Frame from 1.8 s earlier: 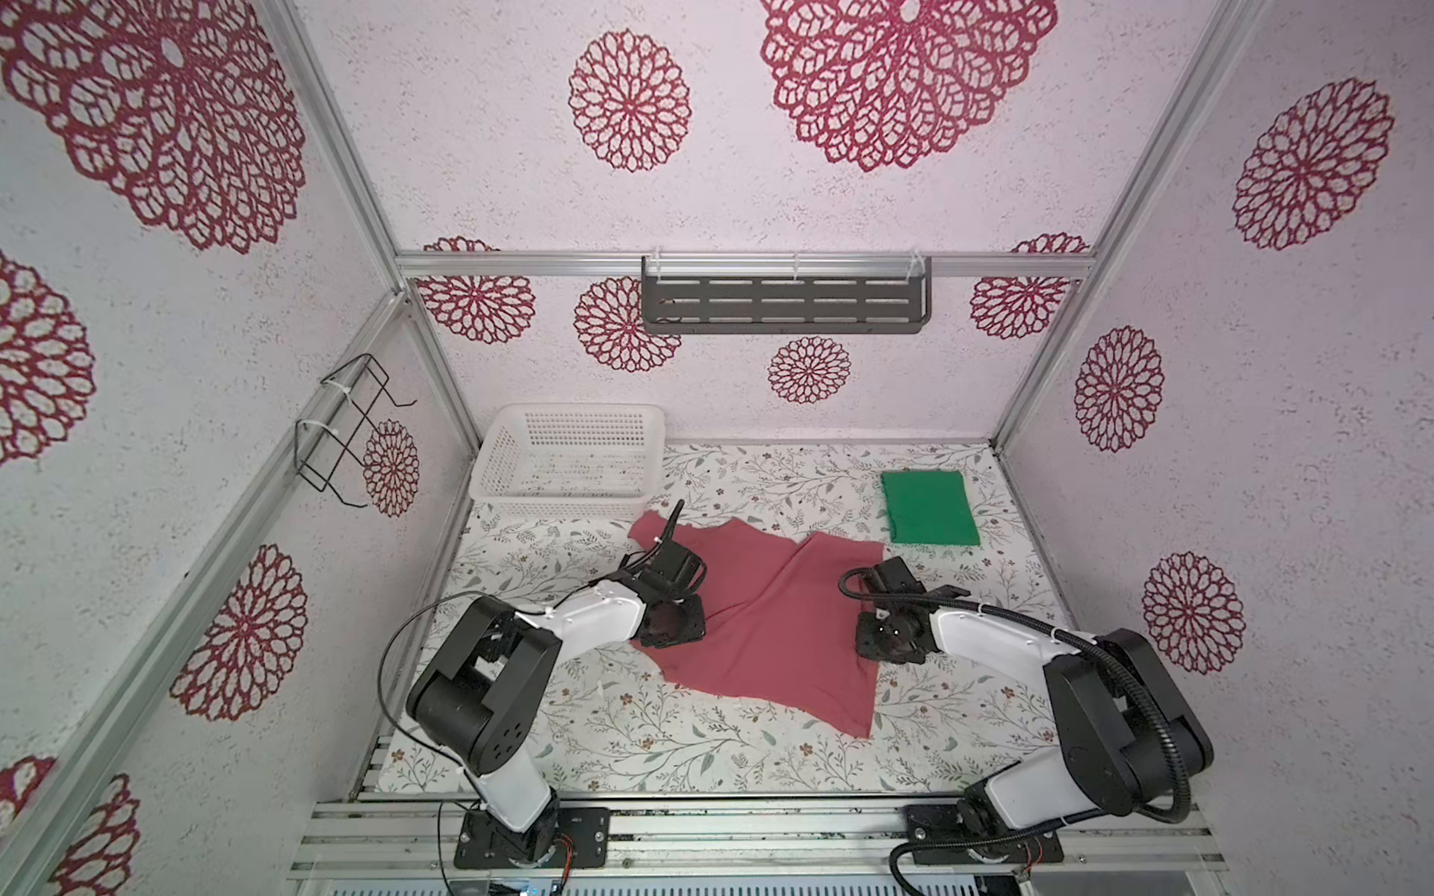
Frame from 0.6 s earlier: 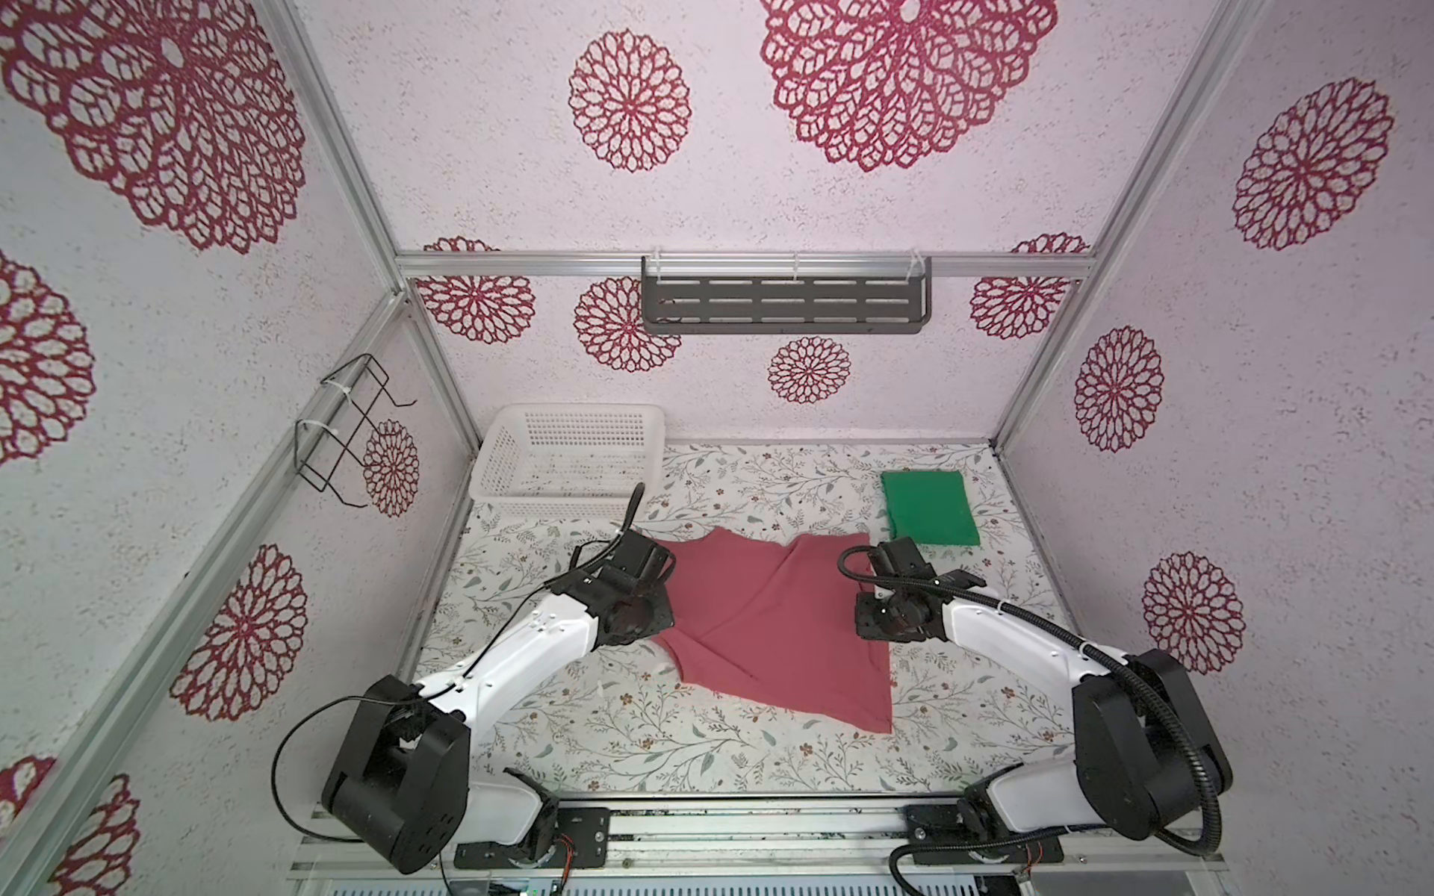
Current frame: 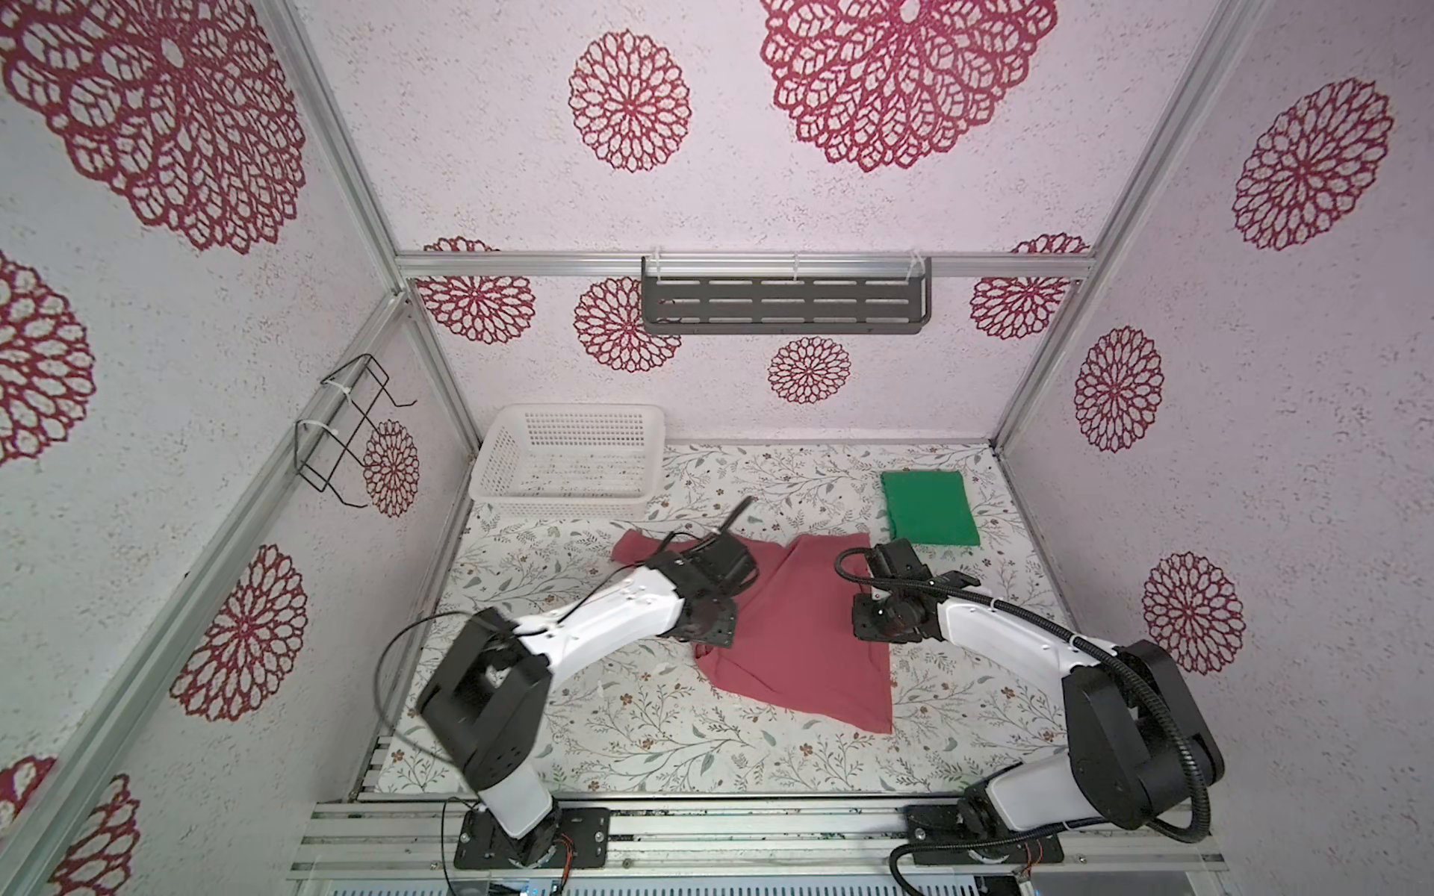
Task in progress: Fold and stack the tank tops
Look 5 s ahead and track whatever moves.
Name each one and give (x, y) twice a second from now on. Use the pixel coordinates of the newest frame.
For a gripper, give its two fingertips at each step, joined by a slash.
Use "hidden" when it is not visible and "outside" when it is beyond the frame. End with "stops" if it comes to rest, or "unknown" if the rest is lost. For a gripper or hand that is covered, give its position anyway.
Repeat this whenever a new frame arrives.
red tank top: (780, 620) (778, 620) (778, 620) (778, 620) (778, 620) (778, 620) (757, 626) (737, 632) (721, 636) stops
robot's left gripper: (679, 624)/(720, 630) (658, 622)/(678, 613) (674, 627)/(674, 626) (643, 625)/(643, 625) (589, 661)/(609, 652) (633, 653)/(663, 642) (654, 640)/(655, 640) (575, 693)/(579, 691) (552, 650)/(586, 631) (667, 629)/(693, 622) (661, 641)/(686, 634)
robot's right gripper: (856, 620)/(872, 621) (855, 623)/(870, 624) (863, 620)/(878, 622) (877, 618)/(893, 621) (878, 626)/(893, 628) (874, 626)/(889, 628) (869, 627)/(884, 629) (863, 621)/(877, 624) (852, 624)/(867, 626) (829, 628)/(845, 630) (780, 659)/(798, 655)

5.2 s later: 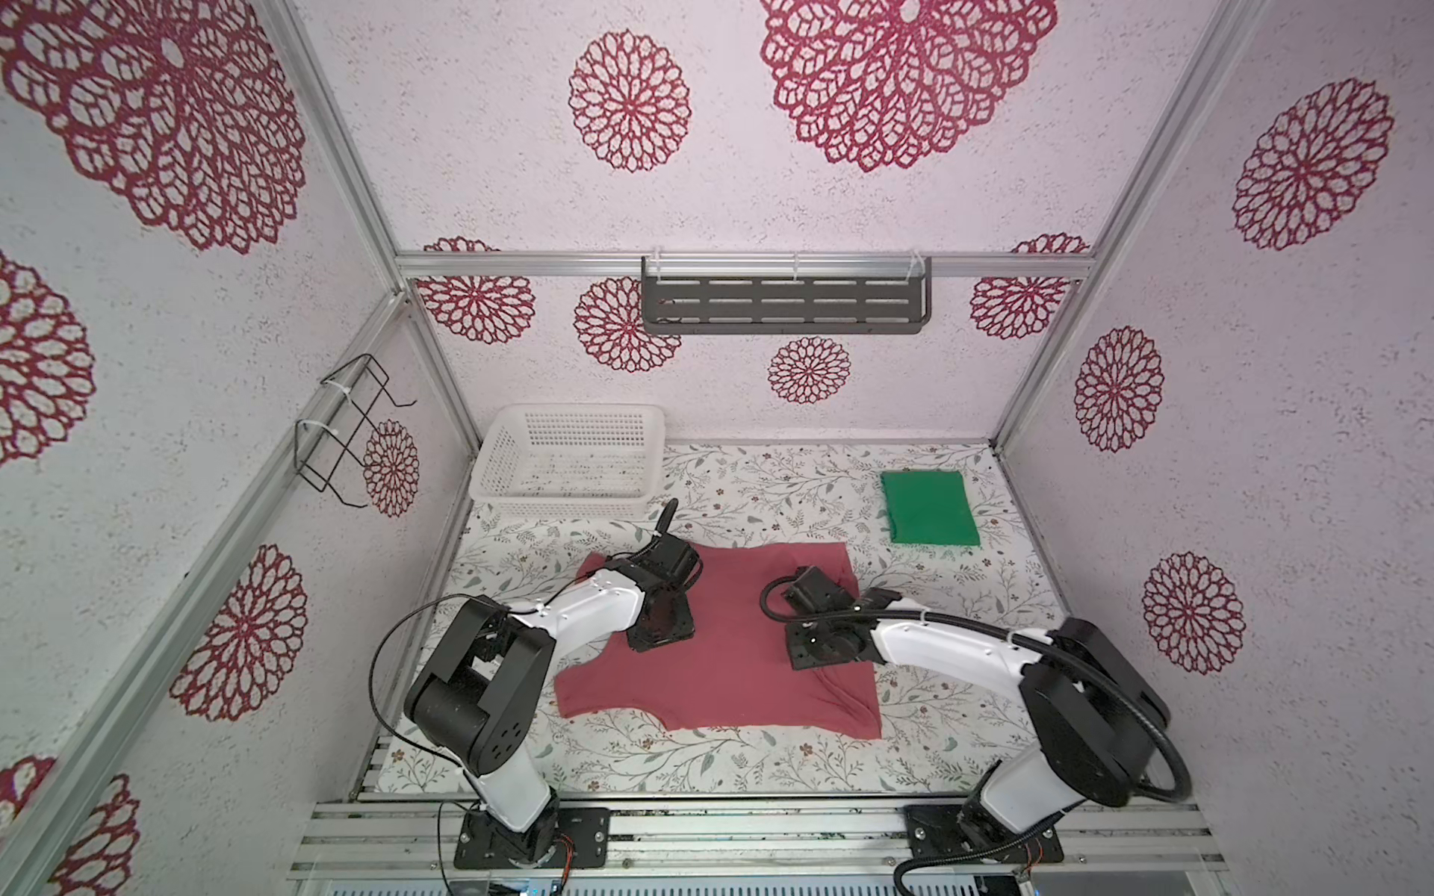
robot's right gripper: (790, 646)/(813, 643) (827, 641)/(828, 641) (808, 653)/(818, 654) (834, 662)/(834, 662) (875, 641)/(886, 645) (851, 589)/(858, 591) (832, 587)/(839, 589) (844, 578)/(844, 578) (834, 584)/(845, 586) (838, 587)/(838, 587) (863, 569)/(875, 569)

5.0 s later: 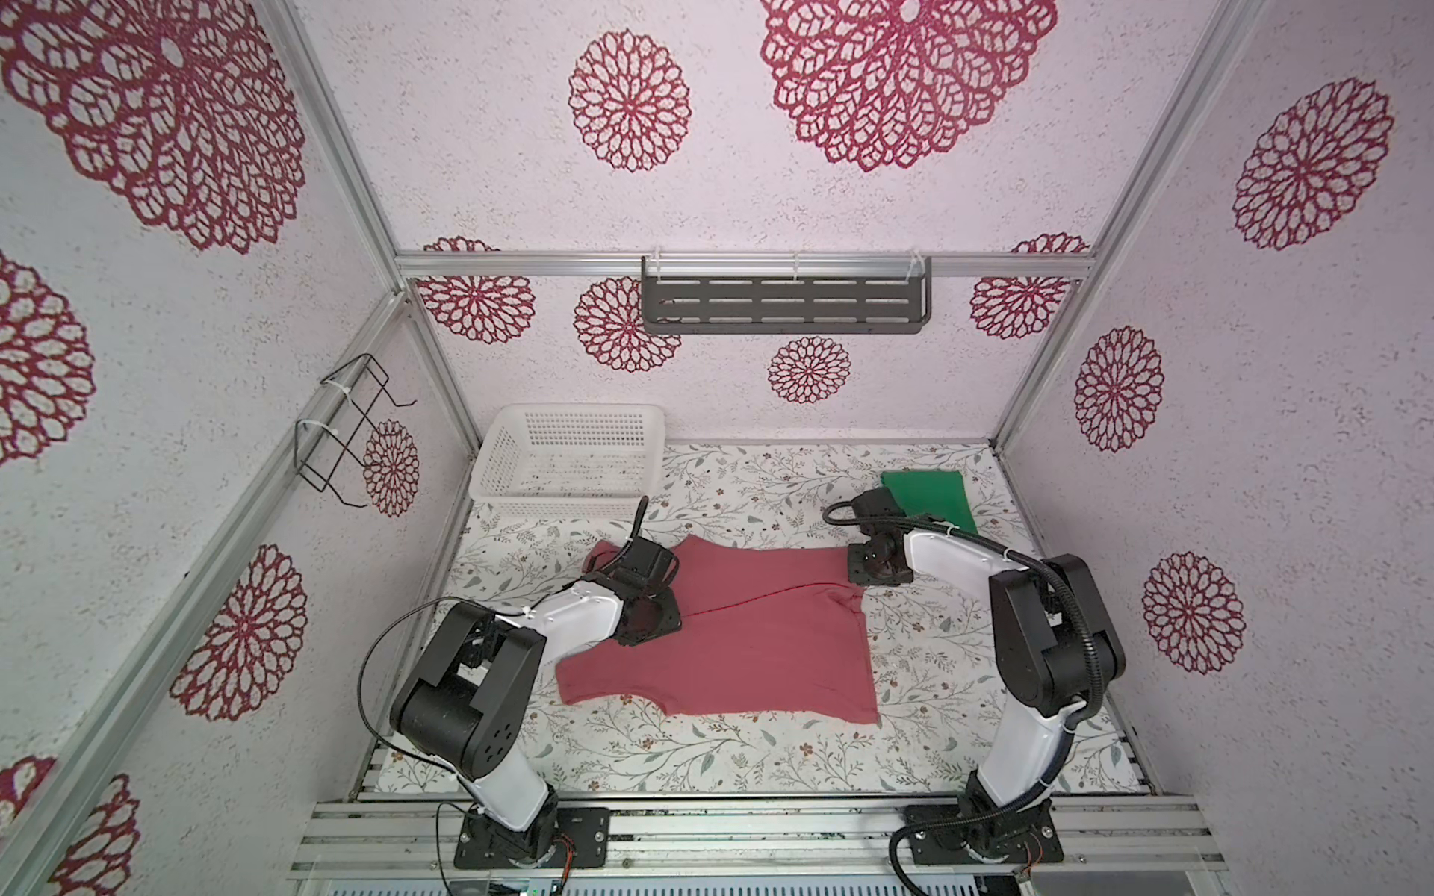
robot's left gripper: (647, 635)/(670, 627) (647, 634)/(670, 626) (647, 635)/(670, 627) (643, 635)/(667, 627) (658, 579)/(685, 573) (687, 563)/(709, 559) (660, 550)/(681, 543) (665, 553)/(698, 548) (659, 699)/(691, 691) (624, 709)/(670, 692) (627, 746)/(664, 717)
robot's right gripper: (863, 568)/(876, 568) (845, 590)/(856, 590) (824, 590)/(860, 589) (852, 569)/(903, 567) (848, 623)/(882, 625) (839, 673)/(847, 674) (857, 692)/(870, 695) (818, 536)/(824, 536) (813, 518)/(817, 518) (832, 515)/(858, 518) (846, 640)/(877, 641)

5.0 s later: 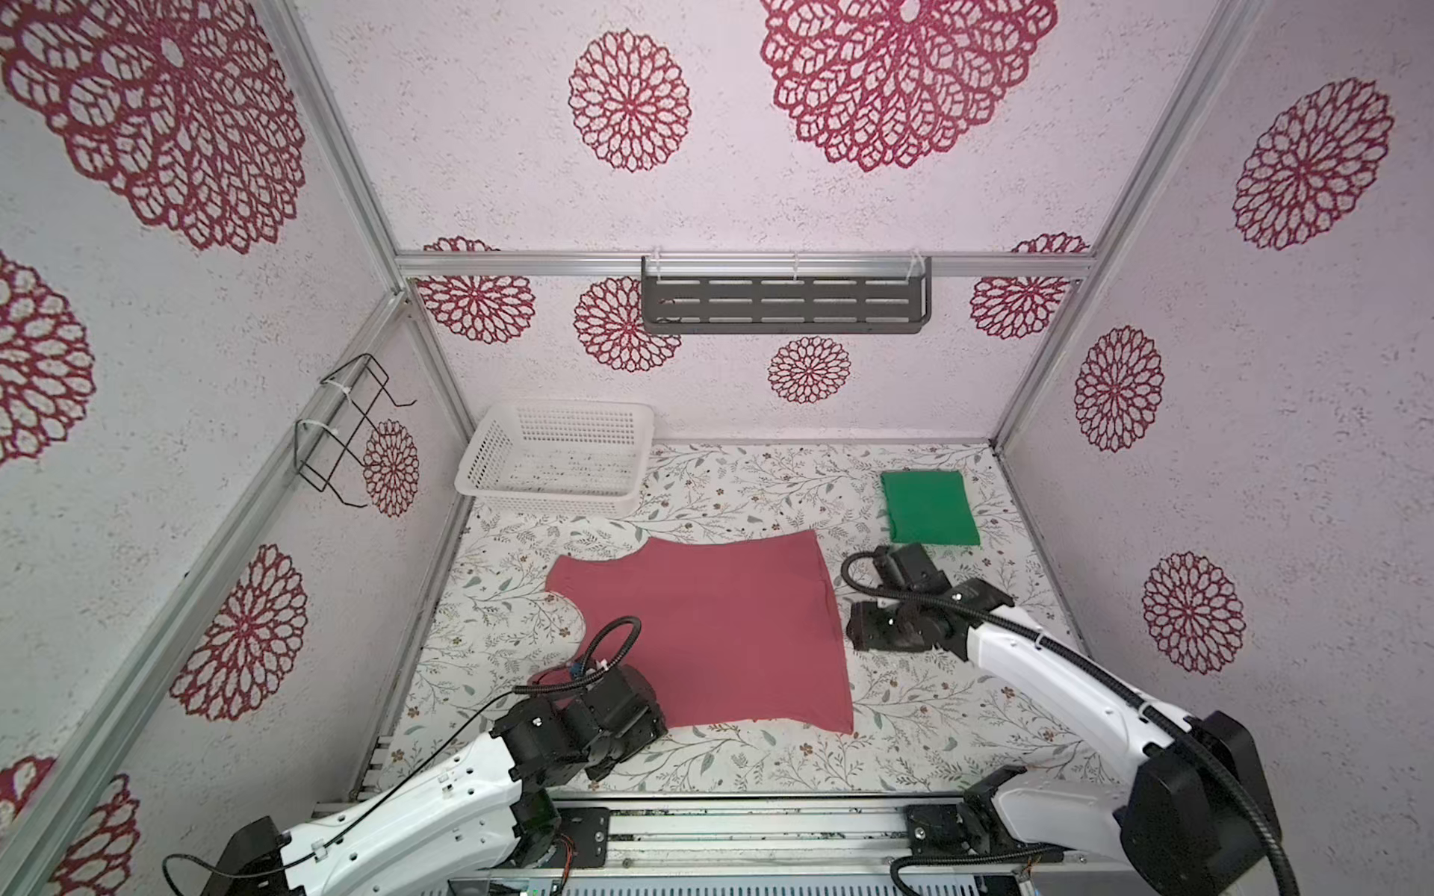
robot's left gripper: (624, 747)/(662, 719) (649, 748)/(676, 718) (643, 741)/(654, 727) (645, 735)/(645, 735) (635, 719)/(635, 719) (630, 702)/(631, 702) (641, 668)/(641, 668) (647, 629)/(647, 629) (595, 620)/(633, 610) (570, 725)/(611, 712) (593, 717)/(598, 715)
robot's right gripper: (848, 627)/(879, 628) (832, 708)/(859, 709) (830, 726)/(854, 728) (843, 729)/(843, 729) (848, 710)/(848, 710) (851, 667)/(851, 667) (851, 639)/(851, 639) (850, 607)/(850, 607) (839, 575)/(858, 574) (845, 594)/(865, 594) (845, 591)/(866, 591)

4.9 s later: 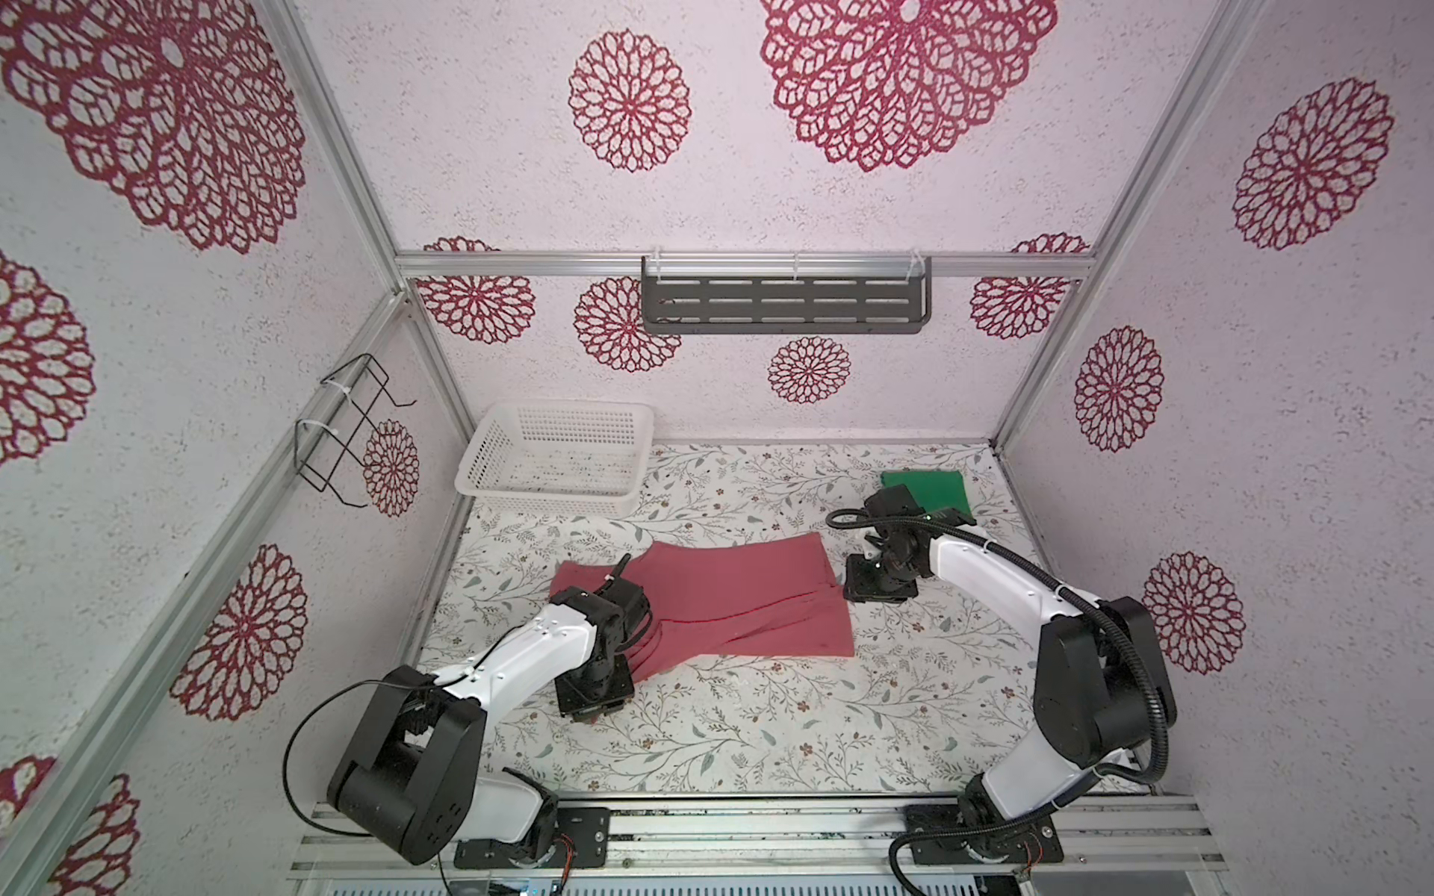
robot's left gripper: (590, 719)/(605, 715) (580, 698)/(584, 697) (571, 734)/(607, 723) (591, 722)/(595, 721) (585, 686)/(586, 686) (565, 668)/(569, 666) (536, 640)/(560, 628) (542, 673)/(576, 657) (569, 657)/(570, 657) (545, 656)/(574, 638) (565, 639)/(566, 639)
robot's right gripper: (845, 591)/(866, 591) (842, 588)/(863, 589) (842, 589)/(862, 590) (842, 589)/(863, 590) (842, 589)/(862, 589) (836, 591)/(855, 591) (826, 595)/(846, 594) (818, 591)/(830, 590) (824, 588)/(824, 588) stops

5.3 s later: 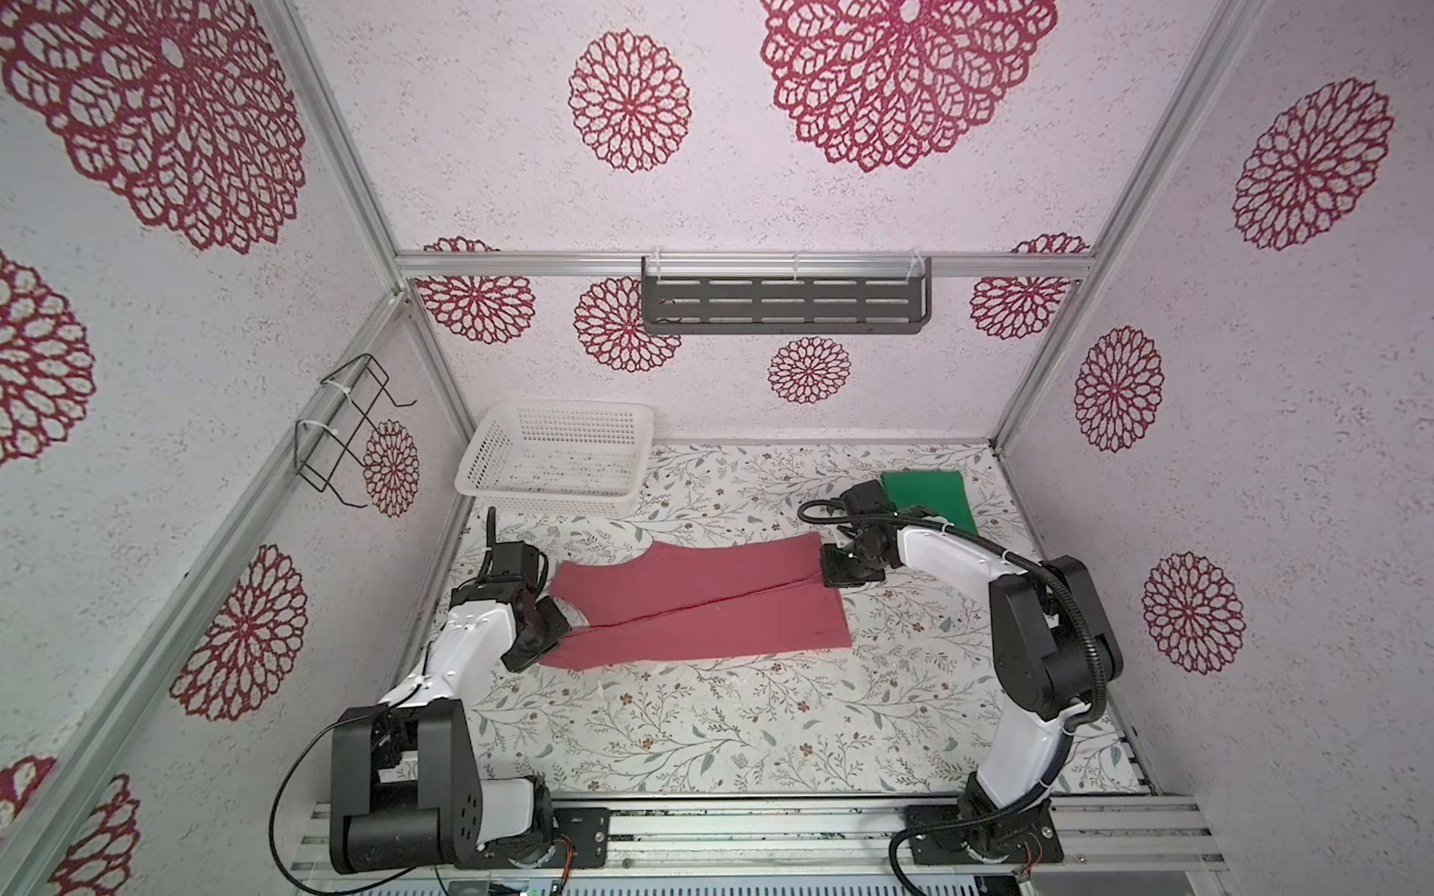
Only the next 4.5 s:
robot's left gripper: (547, 646)/(547, 646) (534, 661)/(553, 646) (537, 627)/(568, 608) (550, 681)/(573, 658) (521, 661)/(547, 634) (606, 527)/(640, 519) (656, 529)/(682, 529) (664, 547)/(682, 548) stops
robot's right gripper: (827, 573)/(828, 573) (823, 572)/(834, 571) (807, 587)/(821, 586) (820, 631)/(830, 633) (835, 641)/(854, 645) (844, 548)/(871, 543) (829, 534)/(843, 527) (830, 528)/(843, 521) (826, 528)/(840, 522) (828, 534)/(829, 534)

